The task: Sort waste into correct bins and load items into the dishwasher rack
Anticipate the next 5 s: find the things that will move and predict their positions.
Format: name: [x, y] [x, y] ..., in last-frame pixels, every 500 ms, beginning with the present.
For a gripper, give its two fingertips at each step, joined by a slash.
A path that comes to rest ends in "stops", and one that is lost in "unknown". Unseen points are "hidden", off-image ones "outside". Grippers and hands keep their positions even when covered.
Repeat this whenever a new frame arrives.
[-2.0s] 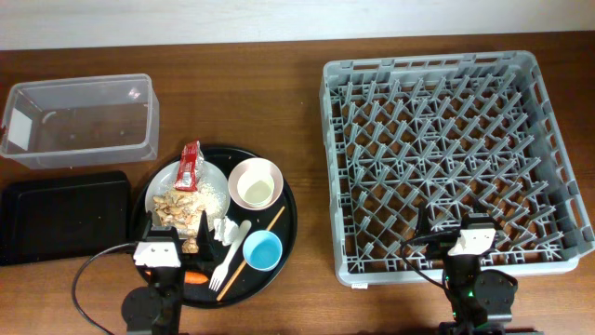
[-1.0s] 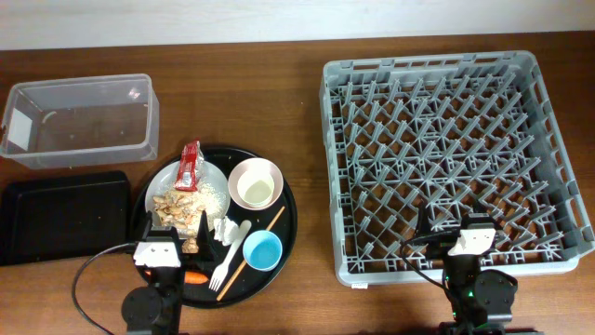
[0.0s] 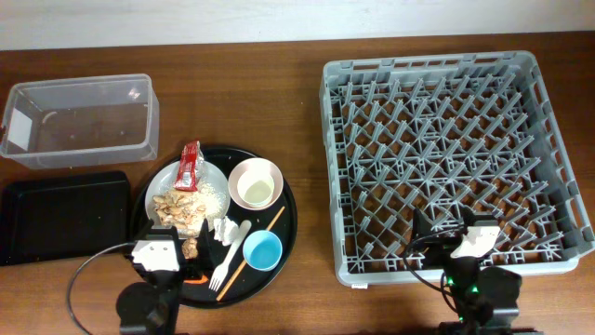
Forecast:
red wrapper: [190, 167] [190, 167] [190, 167] [190, 167] hidden hidden hidden [99, 126] hidden hidden hidden
robot's left gripper: [153, 220]/[203, 220] [150, 204]/[200, 201] [165, 163]/[206, 160] [186, 176]/[193, 176] [131, 111]/[132, 111] [112, 130]/[134, 122] [196, 240]/[220, 234] [212, 240]/[230, 236] [229, 238]/[229, 238] [142, 121]/[142, 121] [107, 121]/[128, 110]
robot's right gripper: [417, 208]/[463, 207] [417, 205]/[465, 210] [414, 211]/[461, 216] stops

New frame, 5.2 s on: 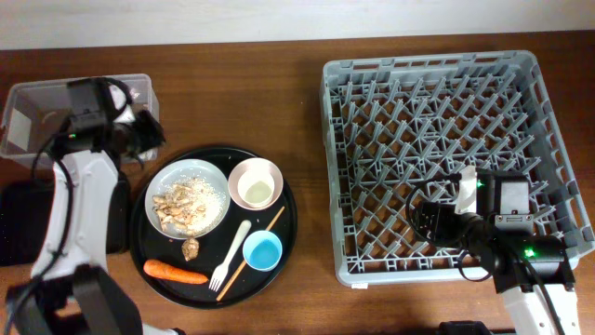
cream cup: [256, 187] [285, 179] [315, 171] [337, 175] [345, 179] [379, 175] [454, 172] [526, 214] [517, 213] [520, 211] [522, 210]
blue cup: [262, 250] [262, 250] [262, 250] [262, 250] [262, 250] [262, 250] [262, 250] [262, 250] [262, 250] [260, 247] [281, 225]
robot's left gripper: [143, 137]/[160, 129] [239, 191]/[252, 189] [261, 147]/[261, 147] [323, 168]/[323, 168] [338, 180]/[338, 180] [312, 174]/[319, 176] [166, 181]/[180, 177] [164, 182]/[178, 177] [175, 191]/[191, 186] [231, 240]/[249, 241] [250, 208]/[250, 208]
robot's right gripper: [414, 214]/[461, 219] [414, 214]/[461, 219] [387, 191]/[426, 185] [360, 209]/[362, 179] [360, 204]/[362, 176] [360, 189]/[365, 176] [475, 180]/[503, 188] [525, 209]/[548, 224] [481, 178]/[515, 200] [447, 180]/[488, 191] [448, 180]/[489, 192]

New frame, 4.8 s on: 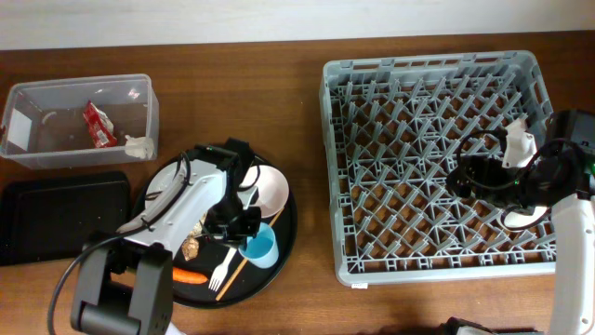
blue cup: [259, 246] [314, 195] [351, 167] [406, 153] [462, 138] [527, 165] [507, 167] [508, 166] [509, 165] [509, 165] hidden
pink bowl: [260, 191] [260, 191] [260, 191] [260, 191] [260, 191] [260, 191] [260, 191] [260, 191] [260, 191] [274, 162] hidden
robot's left gripper: [243, 252]/[243, 252] [304, 141]/[304, 141] [341, 165]/[341, 165] [333, 156]/[336, 161] [234, 170]/[247, 171] [226, 171]/[240, 172] [226, 172]/[240, 173] [132, 193]/[162, 178] stops
robot's right gripper: [448, 180]/[488, 191] [399, 179]/[422, 166] [346, 192]/[351, 159] [347, 183]/[351, 160] [457, 151]/[483, 153] [518, 159]/[543, 171] [492, 146]/[532, 168] [295, 173]/[332, 150] [273, 190]/[290, 182] [285, 188]/[285, 188] [455, 72]/[456, 72]

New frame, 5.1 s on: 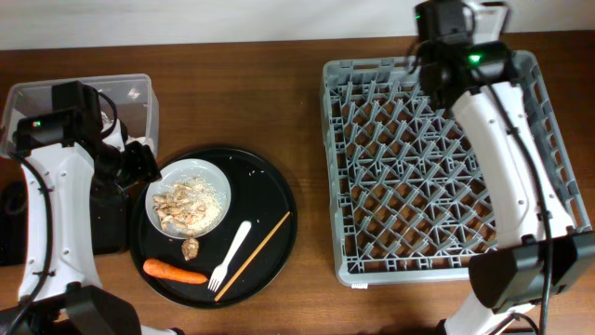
pink bowl: hidden [486, 91] [489, 88] [465, 106] hidden hidden hidden hidden hidden hidden hidden
grey plate: [188, 198] [188, 198] [188, 198] [188, 198] [188, 198] [188, 198] [188, 198] [186, 199] [179, 205] [148, 208] [89, 207]
rice and peanut shell scraps: [187, 206] [187, 206] [187, 206] [187, 206] [187, 206] [187, 206] [188, 205] [186, 207] [179, 213] [148, 215] [91, 214]
brown food lump: [190, 248] [190, 248] [190, 248] [190, 248] [190, 248] [190, 248] [189, 248] [188, 247] hidden hidden [172, 258]
round black tray: [214, 226] [214, 226] [214, 226] [214, 226] [214, 226] [214, 226] [214, 226] [211, 229] [204, 239] [200, 244] [200, 244]
orange carrot: [175, 273] [175, 273] [175, 273] [175, 273] [175, 273] [175, 273] [174, 272] [172, 271] hidden hidden [151, 283]
white plastic fork: [230, 256] [230, 256] [230, 256] [230, 256] [230, 256] [230, 256] [229, 256] [223, 261] [214, 271] [208, 277] [208, 277]
wooden chopstick: [252, 256] [252, 256] [252, 256] [252, 256] [252, 256] [252, 256] [251, 257] [247, 262] [236, 275] [231, 282] [231, 282]
black rectangular bin: [65, 218] [65, 218] [65, 218] [65, 218] [65, 218] [65, 218] [65, 218] [63, 218] [56, 218] stops
robot's left gripper: [129, 193]/[160, 178] [129, 193]/[160, 177] [129, 192]/[160, 177] [129, 192]/[160, 176] [128, 190]/[160, 174] [183, 181]/[213, 172] [220, 188]/[245, 180] [227, 185]/[227, 185] [225, 195]/[225, 195] [215, 201]/[215, 201] [130, 183]/[130, 183]
robot's right gripper: [497, 68]/[497, 68] [499, 91]/[499, 91] [494, 86]/[494, 86] [473, 99]/[476, 98] [428, 102]/[473, 111] [352, 164]/[396, 155] [376, 162]/[422, 155] stops

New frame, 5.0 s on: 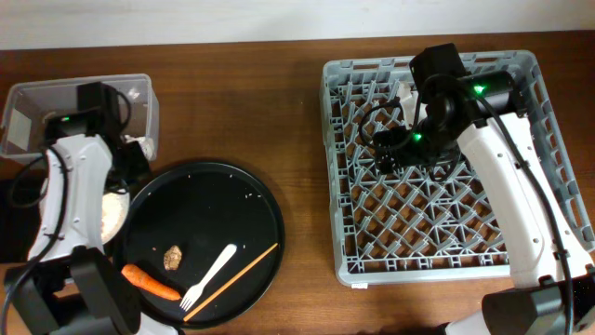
grey plate: [86, 207] [59, 197] [78, 184] [78, 183] [78, 182] [91, 183] [158, 196] [224, 208] [223, 208] [223, 208] [248, 175]
rice and peanut shell scraps: [87, 214] [63, 208] [76, 222] stops
brown food lump: [172, 258] [172, 258] [172, 258] [172, 258] [172, 258] [172, 258] [172, 258] [172, 258] [172, 258] [172, 258] [186, 248]
round black tray: [200, 244] [200, 244] [200, 244] [200, 244] [200, 244] [200, 244] [200, 244] [200, 244] [200, 244] [200, 244] [210, 236]
orange carrot: [151, 283] [151, 283] [151, 283] [151, 283] [151, 283] [151, 283] [151, 283] [151, 283] [151, 283] [151, 283] [166, 270]
white plastic fork: [208, 277] [208, 277] [208, 277] [208, 277] [208, 277] [208, 277] [208, 277] [208, 277] [207, 280] [207, 280] [220, 272]
wooden chopstick: [231, 282] [231, 282] [231, 282] [231, 282] [231, 282] [231, 282] [231, 282] [231, 282] [231, 282] [231, 282] [242, 272]
robot's left gripper: [126, 182]/[126, 182] [94, 167]/[94, 167] [85, 163]/[85, 163] [75, 156]/[75, 156] [74, 164]/[74, 164] [88, 165]/[88, 165] [231, 184]/[231, 184] [210, 184]/[235, 181] [103, 202]/[130, 183] stops
robot's right gripper: [378, 165]/[425, 158] [378, 166]/[425, 159] [378, 166]/[426, 159] [378, 166]/[425, 159] [378, 166]/[426, 159] [378, 166]/[426, 159] [380, 166]/[428, 159] [375, 167]/[422, 158] [246, 225]/[285, 210] [245, 219]/[274, 216] [274, 192]/[275, 192]

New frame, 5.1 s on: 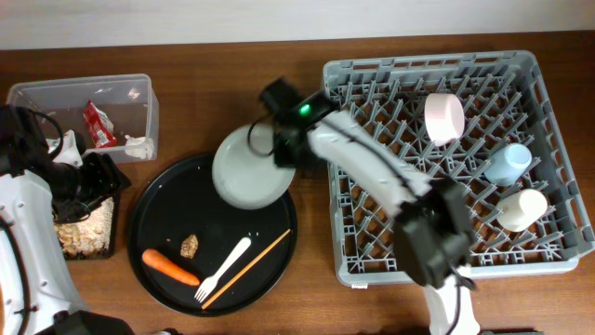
grey plate: [254, 167] [416, 107] hidden hidden [380, 117] stops
brown food lump: [190, 246] [190, 246] [190, 246] [190, 246] [190, 246] [191, 246] [196, 246] [202, 244] hidden hidden hidden
robot's left gripper: [103, 202]/[130, 183] [102, 202]/[130, 183] [102, 202]/[130, 182] [102, 202]/[130, 182] [161, 217]/[191, 207] [175, 241]/[201, 228] [193, 247]/[213, 240] [174, 214]/[180, 211] [48, 240]/[52, 234] [47, 234]/[64, 203] [161, 259]/[189, 235]
robot's right gripper: [295, 162]/[295, 162] [472, 98]/[472, 98] [414, 118]/[419, 118] [383, 135]/[419, 135] [430, 154]/[483, 162] [428, 158]/[481, 166] [428, 158]/[481, 166] [428, 160]/[481, 167] [428, 161]/[482, 168] stops

